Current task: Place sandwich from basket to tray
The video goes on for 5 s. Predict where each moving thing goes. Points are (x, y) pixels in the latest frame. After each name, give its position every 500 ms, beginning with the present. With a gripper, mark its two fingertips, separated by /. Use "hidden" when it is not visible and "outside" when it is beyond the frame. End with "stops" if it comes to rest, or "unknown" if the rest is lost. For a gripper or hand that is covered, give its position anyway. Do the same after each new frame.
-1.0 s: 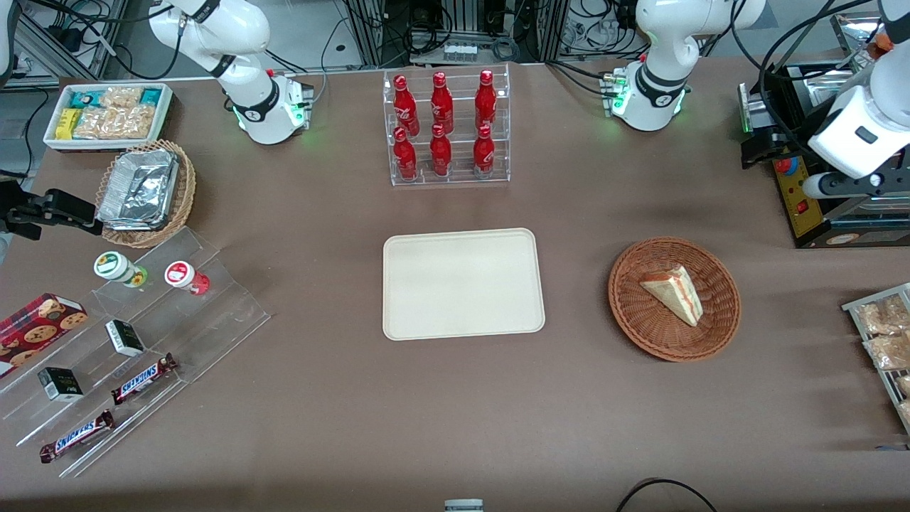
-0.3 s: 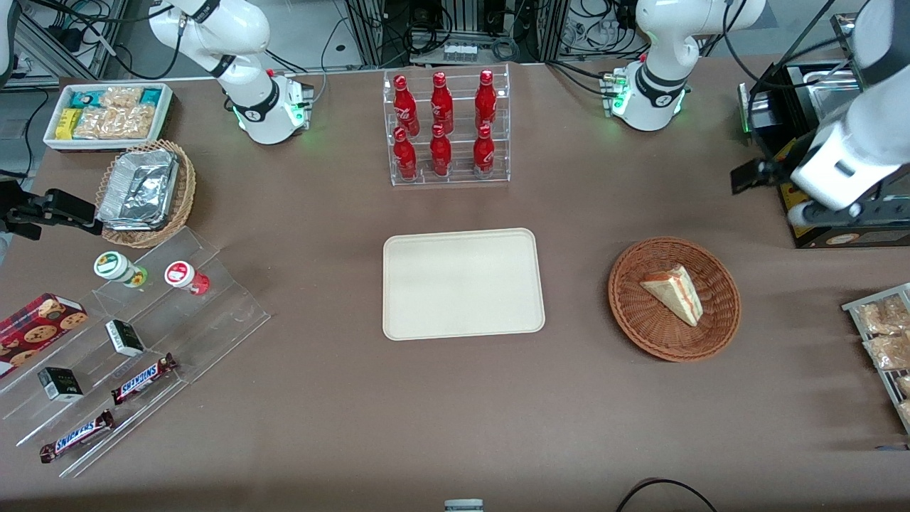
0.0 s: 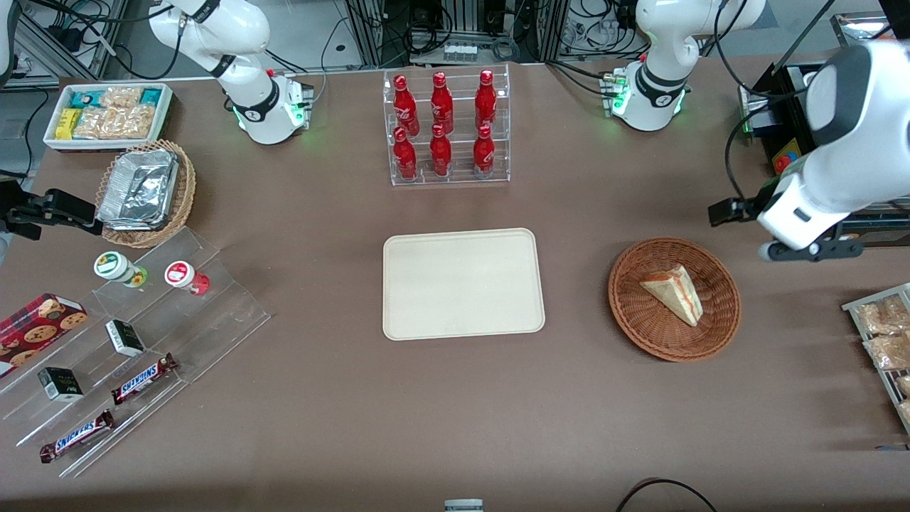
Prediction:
triangular sandwich: (674, 293) (674, 293) (674, 293) (674, 293) (675, 291) (676, 289) (675, 286) (662, 277) (616, 275) (568, 275) (516, 275)
gripper: (714, 222)/(765, 219) (694, 256)/(739, 251) (687, 276)/(722, 254) (677, 290)/(701, 262) (668, 296)/(690, 267) (664, 296)/(681, 273) (673, 275)/(680, 267) (660, 261)/(665, 256) (616, 255)/(622, 252) (564, 249)/(570, 247) (507, 250)/(513, 249)

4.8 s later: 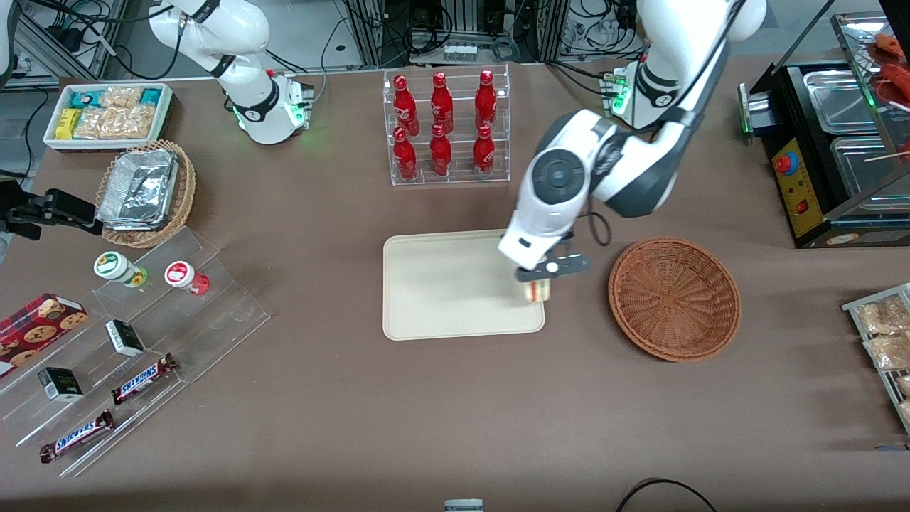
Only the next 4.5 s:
triangular sandwich: (536, 274) (479, 276) (463, 284) stops
gripper: (529, 249)/(536, 248) (475, 253)/(482, 252) (456, 268)/(462, 268) (458, 273)/(465, 272) (457, 268)/(462, 267) (455, 269)/(463, 268) (440, 268)/(475, 262) (457, 264)/(502, 260) (532, 270)/(582, 269) (629, 258)/(681, 260)

